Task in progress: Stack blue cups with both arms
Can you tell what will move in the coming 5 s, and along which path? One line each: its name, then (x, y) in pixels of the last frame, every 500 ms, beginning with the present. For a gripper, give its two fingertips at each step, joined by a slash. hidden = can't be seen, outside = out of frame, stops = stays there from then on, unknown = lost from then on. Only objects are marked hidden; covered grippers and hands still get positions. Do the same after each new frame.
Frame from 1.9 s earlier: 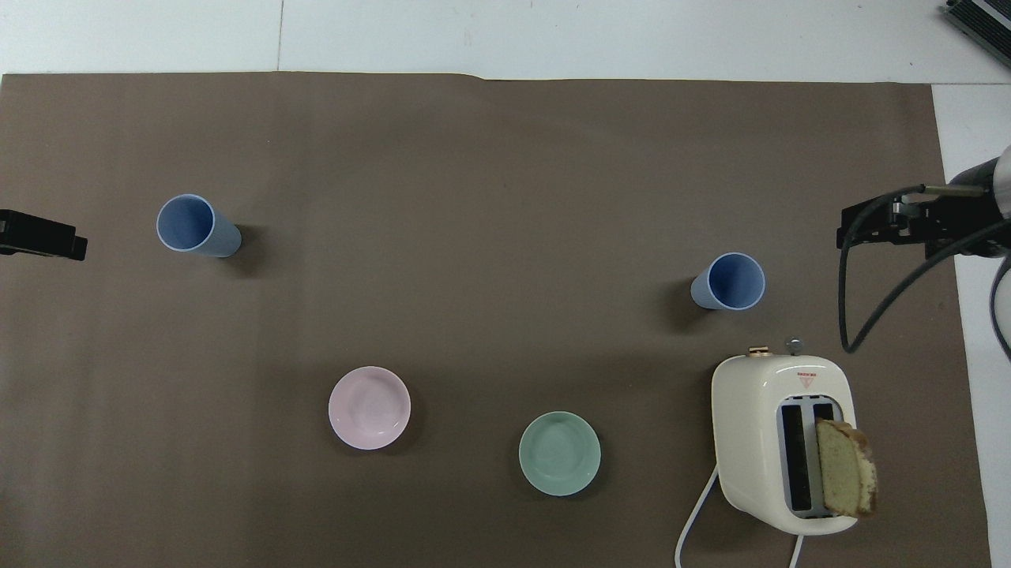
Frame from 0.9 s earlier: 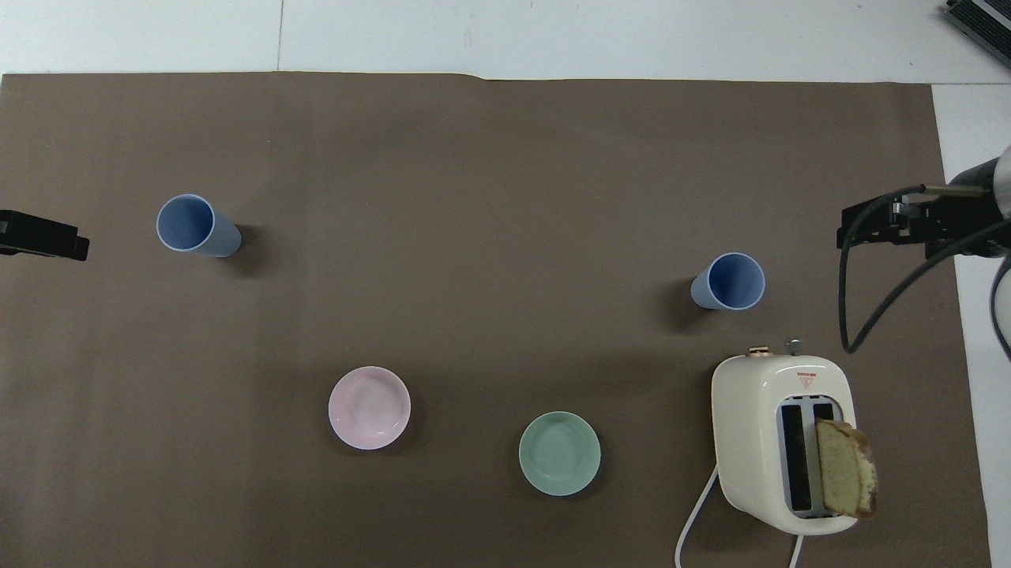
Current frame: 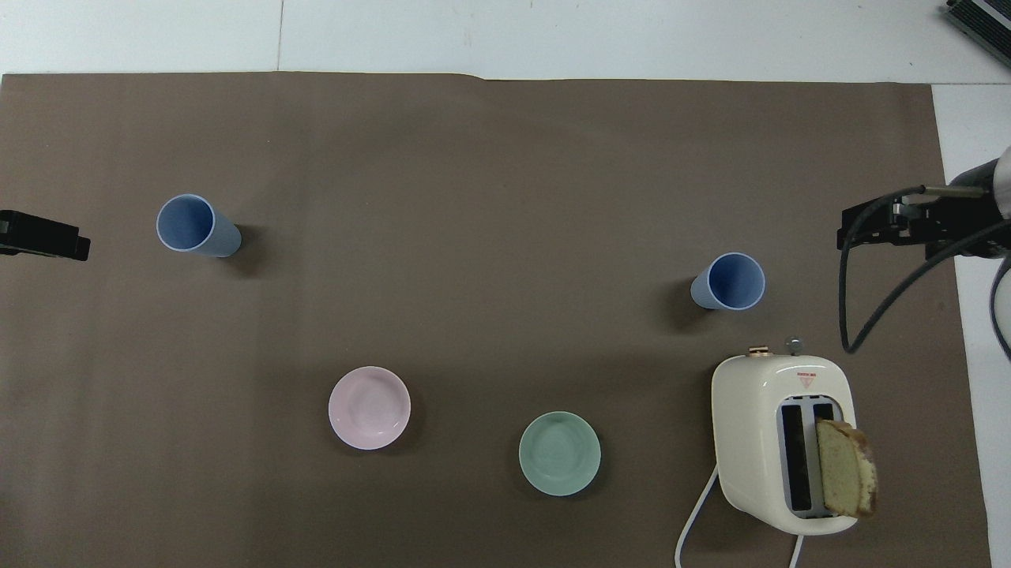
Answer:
robot's left gripper: (77, 247)/outside (77, 247)/outside (77, 247)/outside (77, 247)/outside (77, 247)/outside (77, 247)/outside (77, 247)/outside (76, 244)/outside (74, 240)/outside (78, 220)/outside (103, 208)/(20, 203)

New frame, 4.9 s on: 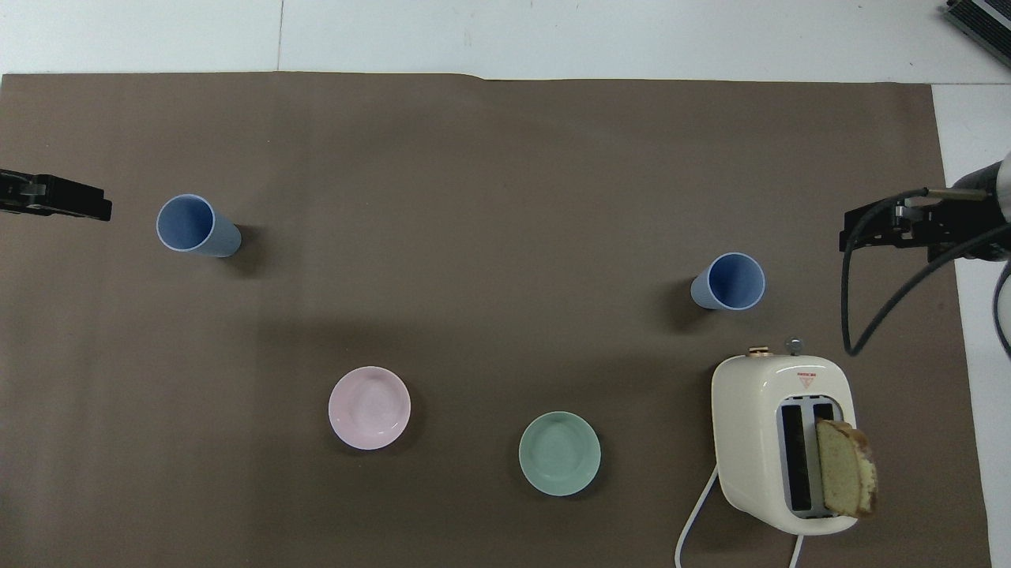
blue cup: (197, 226) (197, 226) (197, 226) (197, 226) (199, 228) (208, 226) (271, 221) (380, 240) (455, 273) (449, 280) (449, 281)
robot's left gripper: (100, 208)/(14, 202) (125, 219)/(51, 216) (164, 219)/(101, 218) (185, 224)/(131, 226) (182, 232)/(153, 233) (173, 231)/(170, 231) (244, 218)/(241, 218) (365, 239)/(362, 239) (430, 276)/(427, 276) (444, 278)/(410, 281) (390, 248)/(326, 251)
robot's right gripper: (928, 253)/(845, 243) (928, 252)/(845, 242) (929, 251)/(847, 241) (934, 251)/(851, 240) (934, 250)/(852, 239) (934, 249)/(852, 238) (934, 249)/(852, 238) (934, 248)/(852, 238) (933, 242)/(852, 230) (899, 235)/(823, 225) (840, 256)/(774, 248)

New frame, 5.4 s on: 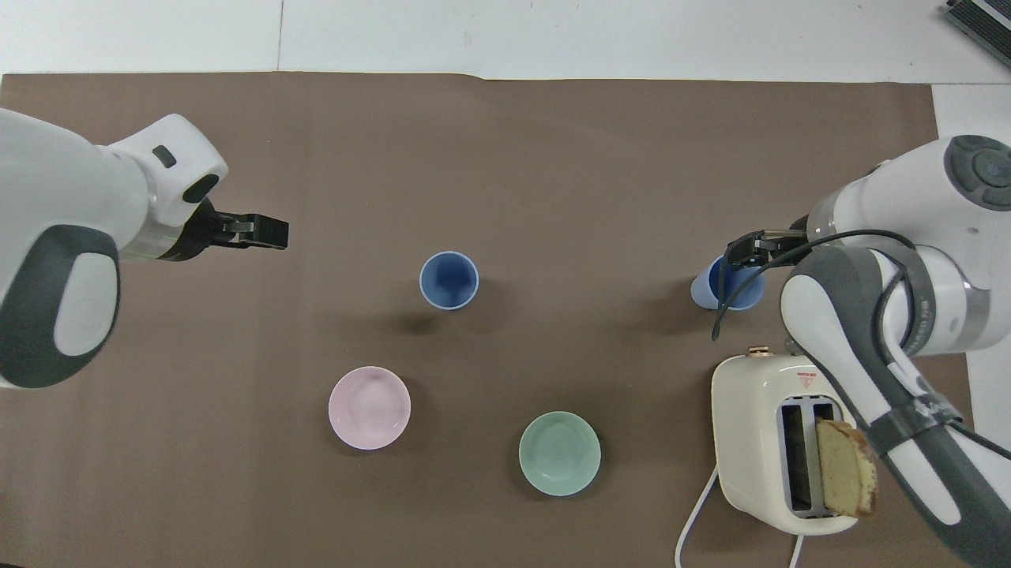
blue cup: (728, 282) (728, 282) (722, 272) (668, 243) (574, 229) (463, 251) (427, 269) (443, 268) (444, 277) (448, 281) (452, 281)
robot's left gripper: (276, 239)/(205, 237) (136, 231)/(51, 223) (91, 235)/(2, 228) (84, 237)/outside (80, 251)/outside stops
robot's right gripper: (795, 269)/(735, 264) (772, 281)/(727, 277) (744, 273)/(742, 273) (715, 243)/(712, 243) (614, 223)/(611, 222) (479, 262)/(475, 262) (468, 270)/(465, 270) (480, 267)/(477, 267) (479, 281)/(476, 280) (488, 288)/(465, 284) (523, 275)/(460, 263)

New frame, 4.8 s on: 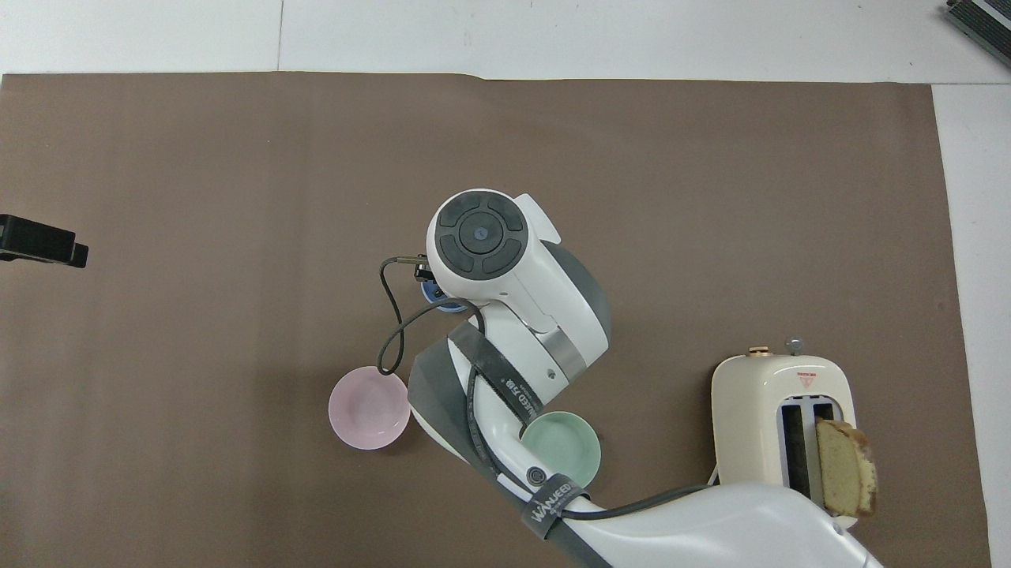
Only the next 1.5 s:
robot's right gripper: (504, 287)/(450, 279) (620, 230)/(550, 213) (774, 212)/(693, 197) (854, 236)/(764, 231)

